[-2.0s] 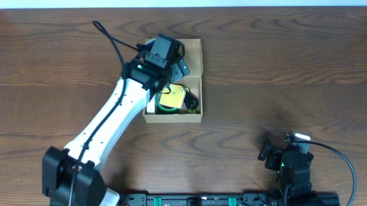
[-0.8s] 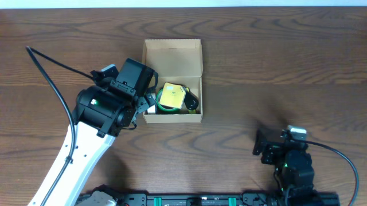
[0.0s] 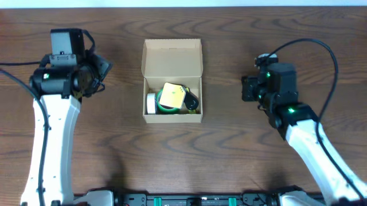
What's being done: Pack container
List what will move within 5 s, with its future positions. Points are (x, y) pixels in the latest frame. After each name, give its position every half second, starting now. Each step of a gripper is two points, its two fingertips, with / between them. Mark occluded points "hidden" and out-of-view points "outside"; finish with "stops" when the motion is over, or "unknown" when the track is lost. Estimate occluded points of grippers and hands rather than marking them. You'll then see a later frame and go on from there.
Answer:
cardboard box with hinged lid: (173, 81) (173, 81) (173, 81) (173, 81) (173, 79) (173, 81) (174, 94) (174, 101) (174, 101) (169, 100) (169, 100)
robot's left gripper: (96, 75)/(102, 66) (110, 65)/(110, 65) (129, 65)/(129, 64) (144, 65)/(144, 65) (148, 63)/(149, 63) (151, 65)/(151, 65) (145, 71)/(146, 70) (137, 73)/(137, 73) (119, 63)/(119, 63) (115, 60)/(116, 60) (95, 63)/(124, 54)
robot's right gripper: (244, 78)/(248, 78) (235, 72)/(235, 72) (221, 58)/(221, 58) (202, 62)/(202, 62) (198, 54)/(198, 54) (194, 52)/(194, 52) (196, 51)/(196, 51) (187, 70)/(187, 70) (175, 104)/(175, 104) (169, 109)/(169, 109) (172, 109)/(196, 95)

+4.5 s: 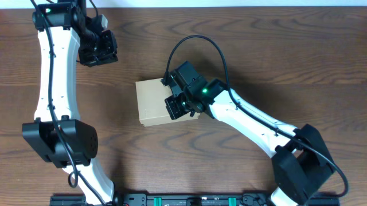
robot's left gripper: (115, 60)/(116, 60) (95, 63)/(124, 54) (61, 90)/(97, 80) (77, 155)/(111, 147) (72, 162)/(106, 151) (63, 149)/(99, 140) (77, 144)/(110, 139) (86, 145)/(116, 142) (90, 146)/(119, 146) (86, 148)/(115, 144) (86, 148)/(115, 144)
robot's right gripper: (169, 109)/(169, 109) (172, 109)/(196, 95) (239, 109)/(268, 98) (251, 129)/(282, 118) stops

